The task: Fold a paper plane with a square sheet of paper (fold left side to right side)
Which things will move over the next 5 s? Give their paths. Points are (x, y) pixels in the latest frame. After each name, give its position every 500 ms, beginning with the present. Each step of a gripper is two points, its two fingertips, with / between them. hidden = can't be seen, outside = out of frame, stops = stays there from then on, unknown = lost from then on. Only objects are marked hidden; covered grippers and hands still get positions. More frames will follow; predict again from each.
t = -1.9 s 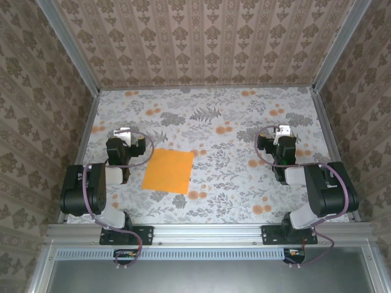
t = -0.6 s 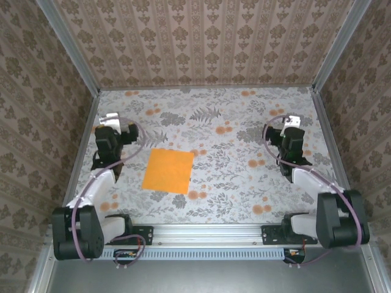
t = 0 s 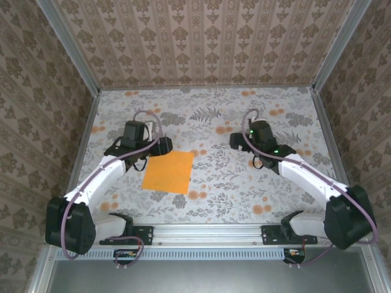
orange square paper: (168, 170) (168, 170) (174, 170) (195, 166) (200, 166) (200, 166) (203, 164) (205, 162) (208, 146) (208, 139) (207, 141)
robot's left gripper: (154, 146)/(169, 144) (156, 169)/(166, 165) (164, 175)/(173, 172) (189, 170)/(198, 168) (183, 163)/(192, 160) (182, 172)/(189, 170) (185, 172)/(192, 169) (175, 161)/(184, 156) (171, 133)/(180, 132) (192, 126)/(194, 132) (193, 132)/(193, 133)
robot's right gripper: (235, 137)/(257, 138) (195, 151)/(216, 147) (195, 153)/(215, 150) (215, 148)/(237, 148) (218, 152)/(239, 153) (210, 155)/(230, 154) (202, 160)/(220, 158) (206, 159)/(210, 158) (211, 141)/(212, 141) (209, 139)/(209, 138) (218, 135)/(228, 132)

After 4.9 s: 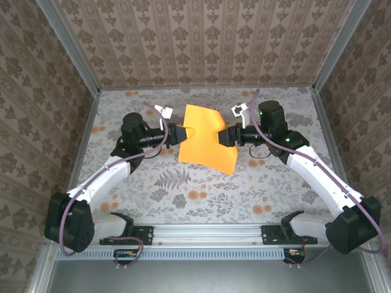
orange square paper: (208, 139) (206, 152) (204, 166) (208, 170) (212, 170) stops
robot's left gripper: (193, 131)/(193, 131) (194, 159)/(194, 159) (190, 165)/(190, 165) (194, 160)/(201, 157) (205, 163)/(212, 159) (207, 161)/(212, 159) (201, 163)/(208, 160) (201, 168)/(209, 166) (200, 170)/(208, 169) stops
robot's right gripper: (214, 136)/(221, 133) (225, 147)/(234, 147) (219, 166)/(222, 167) (217, 167)/(220, 168) (220, 163)/(224, 165) (213, 159)/(219, 162) (219, 166)/(219, 166) (221, 166)/(222, 167) (224, 159)/(233, 162) (231, 157)/(242, 161) (231, 157)/(242, 161)

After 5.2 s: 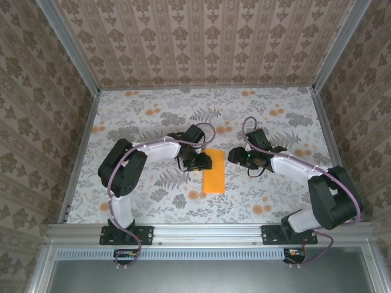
robot's right gripper: (230, 158)/(240, 161) (225, 163)/(232, 166) (218, 167)/(223, 169) (218, 167)/(223, 169) (223, 160)/(228, 162) (223, 161)/(228, 163) (217, 168)/(220, 169) (217, 169)/(220, 170) (219, 161)/(223, 162) (224, 160)/(227, 161) (224, 160)/(227, 162)

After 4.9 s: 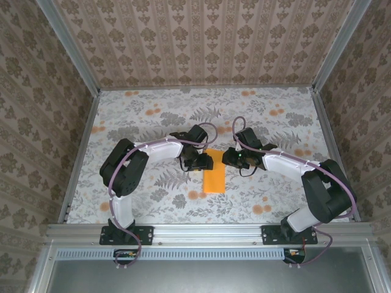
robot's left gripper: (200, 170)/(209, 169) (200, 170)/(208, 169) (200, 170)/(208, 170) (200, 170)/(208, 170) (200, 170)/(209, 170) (200, 170)/(209, 170) (200, 170)/(209, 170) (200, 169)/(209, 169) (203, 161)/(208, 160) (208, 171)/(209, 171) (205, 173)/(206, 173)
robot's right gripper: (224, 160)/(227, 162) (224, 160)/(227, 162) (224, 161)/(227, 162) (224, 161)/(227, 162) (224, 161)/(227, 162) (224, 161)/(227, 162) (220, 170)/(222, 170) stops

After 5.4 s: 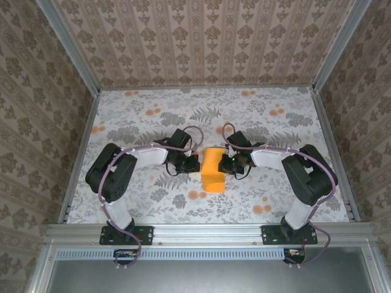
robot's left gripper: (198, 171)/(199, 171) (208, 171)/(208, 171) (207, 173)/(207, 173) (207, 173)/(207, 173) (207, 173)/(207, 173) (207, 173)/(208, 173) (206, 181)/(206, 181) (204, 188)/(204, 188) (202, 188)/(202, 188) (204, 166)/(204, 166) (208, 168)/(209, 168)
robot's right gripper: (220, 171)/(222, 171) (220, 171)/(222, 171) (220, 171)/(222, 171) (217, 163)/(219, 163) (211, 161)/(212, 161) stops

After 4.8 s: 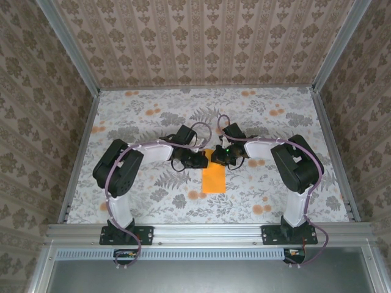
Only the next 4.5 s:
robot's left gripper: (207, 167)/(207, 167) (207, 169)/(208, 169) (208, 169)/(208, 169) (207, 169)/(208, 169) (208, 166)/(209, 166) (208, 165)/(208, 165) (203, 159)/(203, 159) (200, 152)/(200, 152) (207, 153)/(207, 153) (206, 152)/(206, 152)
robot's right gripper: (212, 162)/(213, 162) (212, 160)/(215, 161) (215, 177)/(216, 177) (217, 182)/(219, 183) stops

